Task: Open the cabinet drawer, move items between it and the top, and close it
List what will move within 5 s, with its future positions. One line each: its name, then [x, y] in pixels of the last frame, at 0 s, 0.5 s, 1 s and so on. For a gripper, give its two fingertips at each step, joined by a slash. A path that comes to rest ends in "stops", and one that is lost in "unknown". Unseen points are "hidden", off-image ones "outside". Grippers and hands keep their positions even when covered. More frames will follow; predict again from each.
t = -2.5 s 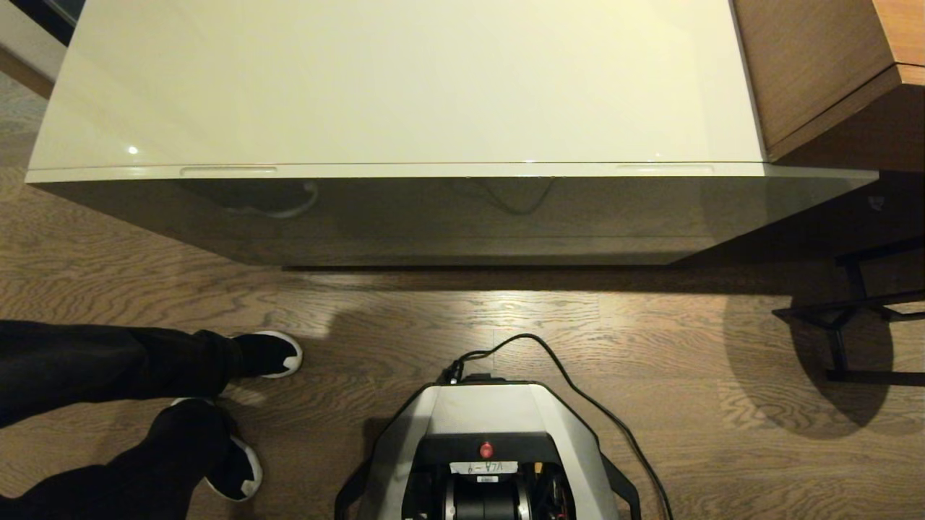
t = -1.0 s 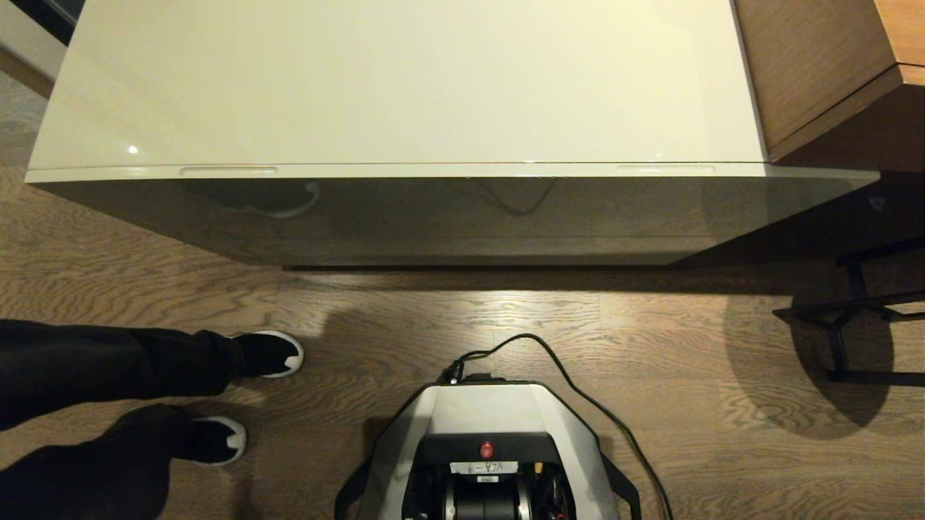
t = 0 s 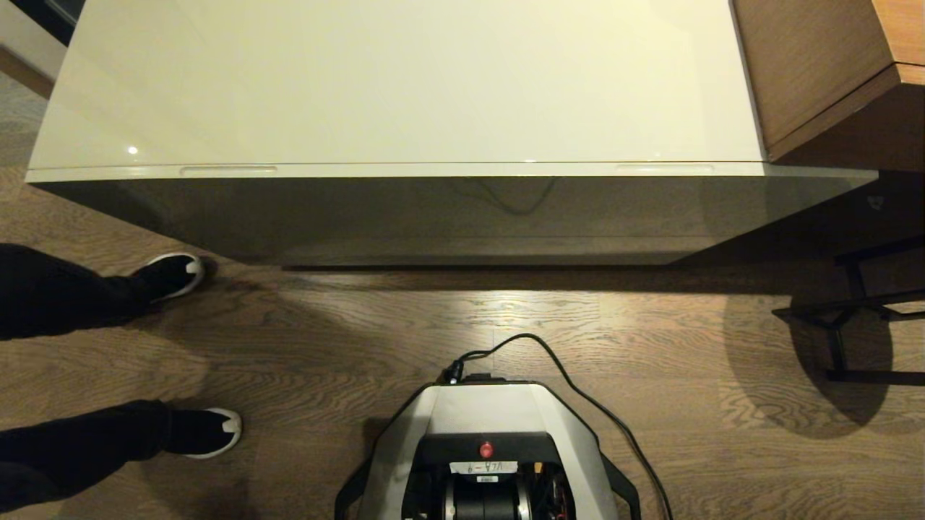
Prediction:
left gripper: outside [98, 341]/[100, 350] [234, 263]/[236, 270] [207, 230]/[208, 238] [188, 193]/[190, 200] [209, 172]/[211, 179] [215, 168]/[217, 175] [225, 168]/[227, 176] [236, 169]/[237, 176] [244, 181]/[245, 189] [245, 177]/[246, 184]
right gripper: outside [880, 311]/[880, 319] [672, 266]/[672, 274] [668, 229]/[668, 238] [676, 197]/[676, 204] [676, 160]/[676, 167] [699, 151]/[699, 158] [685, 157]/[685, 164] [671, 164]/[671, 171] stops

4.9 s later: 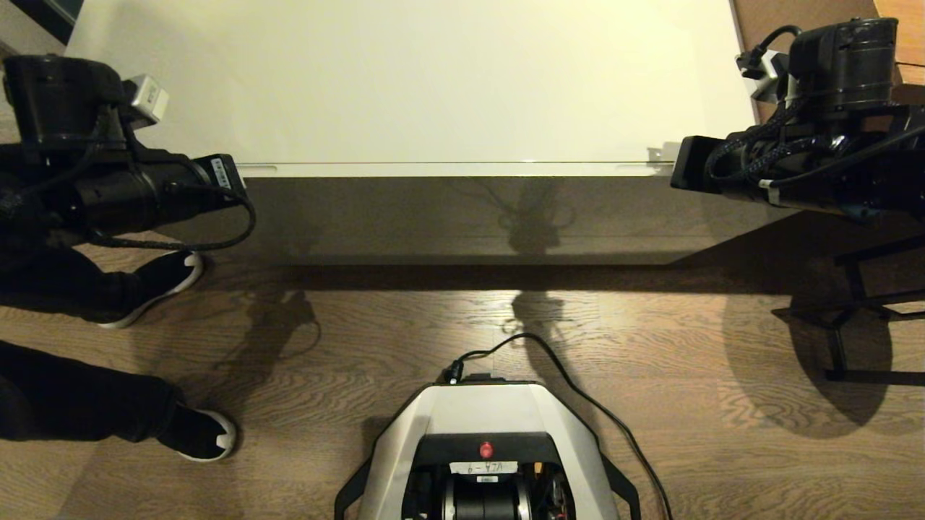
glossy cream cabinet drawer: [457, 199] [457, 199] [457, 199] [457, 210] [456, 235] [455, 276] [454, 292] stops
white paper roll: hidden hidden hidden hidden [252, 207] [238, 270] [236, 294] stops
left gripper: [243, 179]/[244, 186] [251, 170]/[252, 177] [257, 169]/[258, 176] [253, 190]/[255, 198] [239, 257]/[240, 264] [199, 362]/[200, 370] [53, 438]/[54, 446] outside outside outside outside
right gripper: [668, 166]/[668, 173] [668, 166]/[668, 173] [668, 166]/[668, 173] [676, 190]/[676, 198] [712, 250]/[712, 258] [798, 326]/[798, 335] outside outside outside outside outside

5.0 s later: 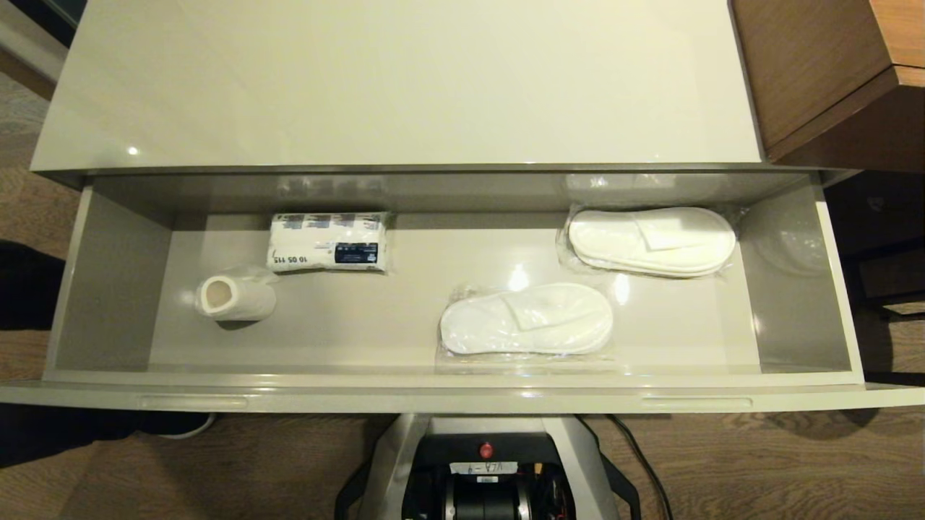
left gripper: outside outside outside outside outside outside [55, 326]/[56, 334] [164, 293]/[161, 301] [212, 265]/[208, 272] [234, 274]/[207, 301] [244, 269]/[207, 310]

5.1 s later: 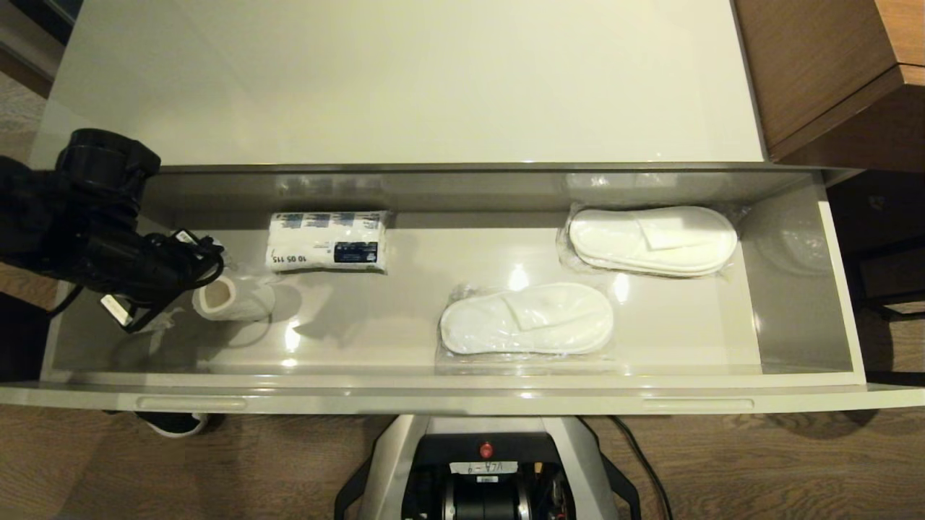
left gripper: [246, 269]/[207, 311] [247, 272]/[208, 313] [248, 264]/[209, 307] [249, 253]/[210, 298] [251, 245]/[212, 291] [253, 254]/[217, 294] [248, 262]/[211, 298] [245, 267]/[206, 301] [244, 269]/[205, 303] stops

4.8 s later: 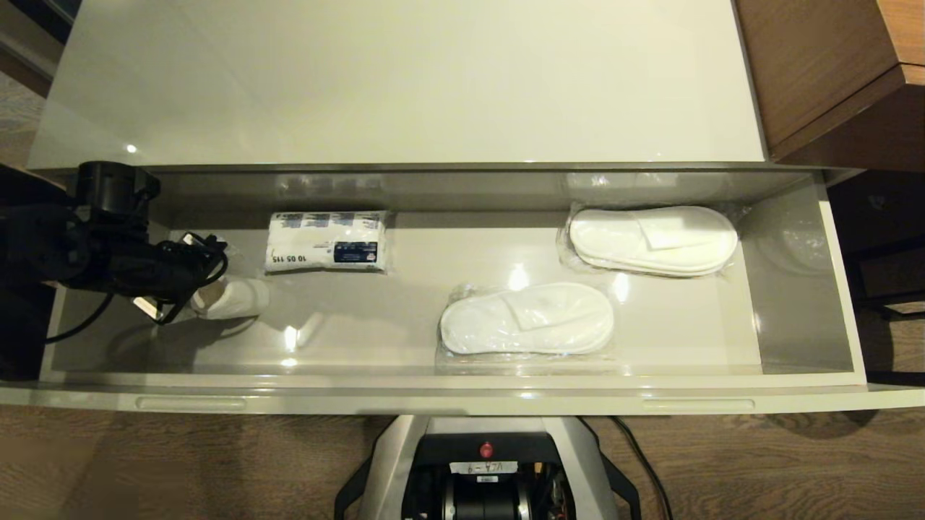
white paper roll: [227, 298] [228, 299] [229, 300] [230, 300] [232, 299] [234, 298] [237, 293] [232, 273] [209, 237] [184, 185] [166, 136]
left gripper: [241, 273]/[204, 306] [245, 275]/[209, 308] [250, 277]/[214, 309] [252, 279]/[219, 310] [243, 287]/[224, 306] [236, 292]/[227, 303] [234, 287]/[224, 299] [221, 258]/[205, 278] [191, 194]/[162, 228] [155, 113]/[112, 159] [139, 64]/[90, 113]

